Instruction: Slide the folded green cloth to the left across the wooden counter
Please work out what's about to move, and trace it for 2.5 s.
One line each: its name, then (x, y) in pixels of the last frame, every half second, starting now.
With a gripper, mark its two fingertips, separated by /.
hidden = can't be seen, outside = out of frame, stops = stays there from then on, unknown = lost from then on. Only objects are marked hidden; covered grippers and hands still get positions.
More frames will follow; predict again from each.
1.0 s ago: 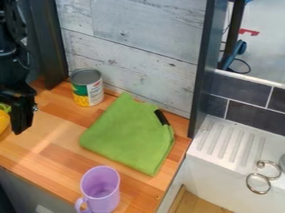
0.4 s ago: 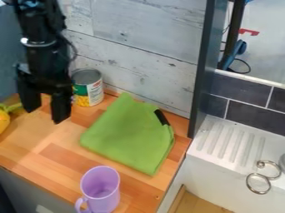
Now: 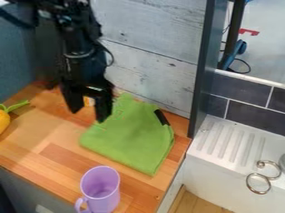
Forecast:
folded green cloth: (129, 134) (123, 136) (117, 138) (91, 138) (65, 143) (48, 154)
black robot gripper: (75, 112)/(102, 121) (82, 124)/(110, 132) (89, 136)/(118, 142) (68, 140)/(98, 144) (45, 142)/(74, 148) (33, 146)/(61, 152)

